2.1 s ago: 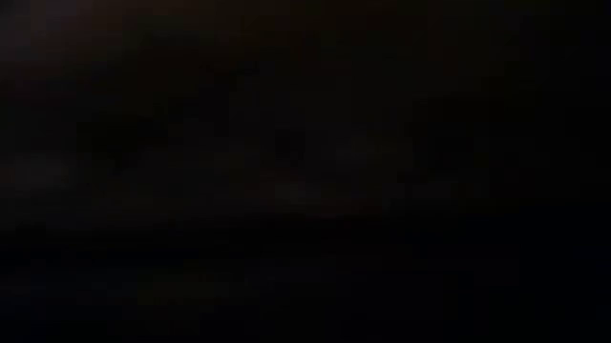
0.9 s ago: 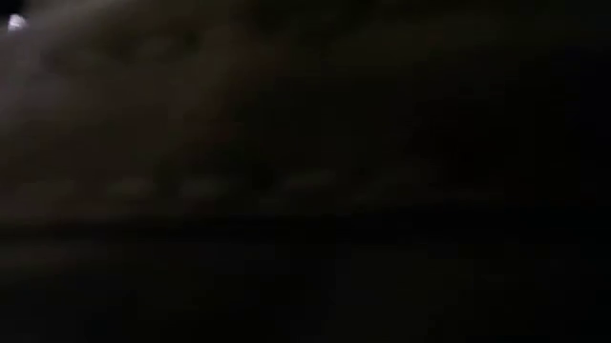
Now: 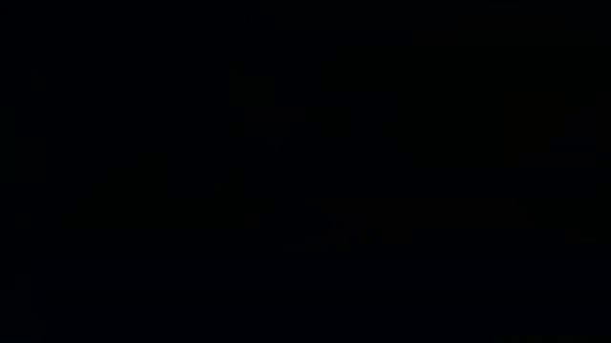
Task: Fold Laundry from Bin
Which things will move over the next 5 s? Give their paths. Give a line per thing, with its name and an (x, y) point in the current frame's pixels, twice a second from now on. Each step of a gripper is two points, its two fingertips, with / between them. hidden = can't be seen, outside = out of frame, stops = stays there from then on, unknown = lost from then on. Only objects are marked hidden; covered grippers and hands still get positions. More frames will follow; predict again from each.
robot's left gripper: outside outside outside outside outside outside (13, 41)/(13, 41) (9, 40)/(9, 40) outside outside outside
robot's right gripper: outside outside outside outside outside outside (496, 154)/(477, 164) (441, 208)/(433, 203) (422, 166)/(417, 164) (530, 91)/(499, 116) outside

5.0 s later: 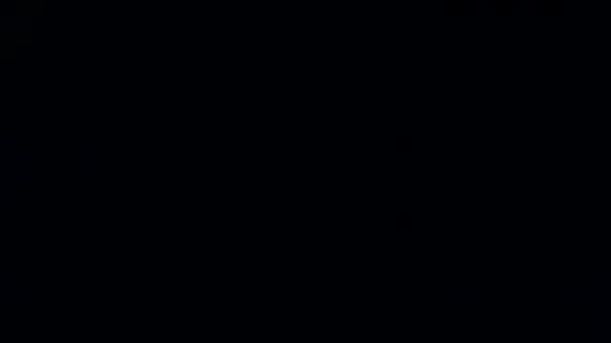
khaki trousers: (305, 171) (305, 171) (305, 177) (305, 205) (305, 244) (305, 252) stops
robot's left gripper: outside outside outside outside outside (198, 2)/(198, 2) (222, 18)/(222, 18) (256, 50)/(252, 30) (269, 69)/(264, 30) stops

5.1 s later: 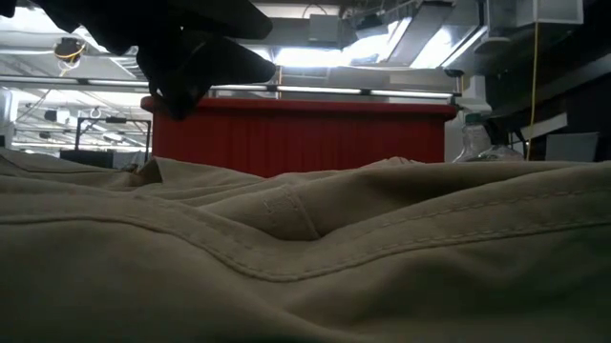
khaki trousers: (305, 252) (310, 230) (315, 208) (320, 186) (305, 171) (315, 191) (321, 199) (317, 192) (305, 171) stops
robot's left gripper: (269, 70)/(264, 31) (269, 70)/(264, 31) (268, 70)/(262, 32) (262, 69)/(254, 28) (263, 69)/(254, 28) outside outside outside outside outside outside
robot's right gripper: outside outside outside outside outside outside outside outside/(565, 46) outside/(571, 51) outside outside

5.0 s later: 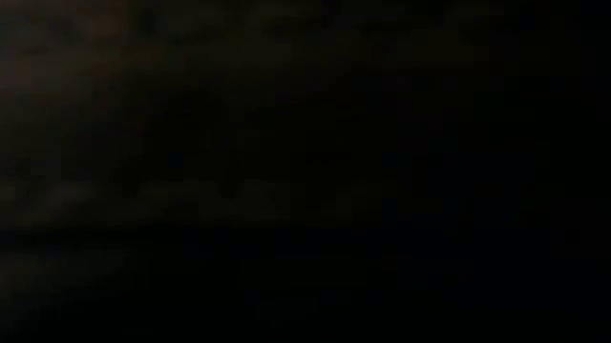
khaki trousers: (305, 171) (305, 171) (305, 171) (305, 171) (305, 186) (308, 212) (310, 238) (308, 205) (271, 170) (177, 148) (234, 177)
robot's left gripper: outside outside outside outside outside (23, 110)/outside outside outside (124, 165)/(115, 141) outside (46, 234)/(46, 234)

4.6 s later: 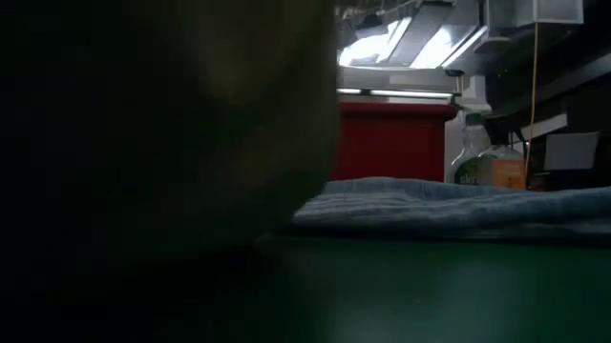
khaki trousers: (158, 143) (253, 186) (219, 182) (185, 179) (158, 176) (155, 176) (155, 176) (155, 176) (158, 183) (158, 183) (152, 182)
robot's left gripper: outside (38, 204)/(38, 204) outside outside outside outside outside outside outside outside outside
robot's right gripper: outside outside outside (118, 28)/(119, 27) (110, 56)/(115, 48) (131, 15)/(147, 3) outside (326, 94)/(303, 98) (329, 91)/(305, 98) (304, 73)/(284, 83) (293, 111)/(271, 119)

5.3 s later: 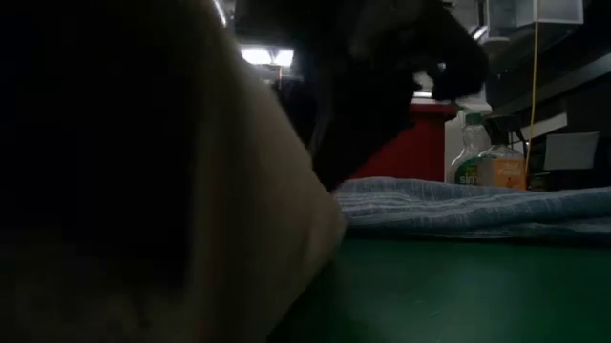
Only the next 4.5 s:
khaki trousers: (148, 181) (142, 185) (137, 188) (144, 191) (169, 191) (194, 191) stops
robot's left gripper: outside outside (83, 145)/(83, 145) (92, 221)/(92, 221) (45, 167)/(44, 167) outside (9, 93)/outside outside outside outside
robot's right gripper: (298, 196)/(276, 191) (296, 148)/(275, 152) (280, 147)/(267, 145) (282, 221)/(270, 214) (296, 157)/(284, 159) (287, 99)/(271, 112) (377, 120)/(350, 130) (436, 56)/(404, 74) (517, 88)/(477, 107) (412, 88)/(406, 133)

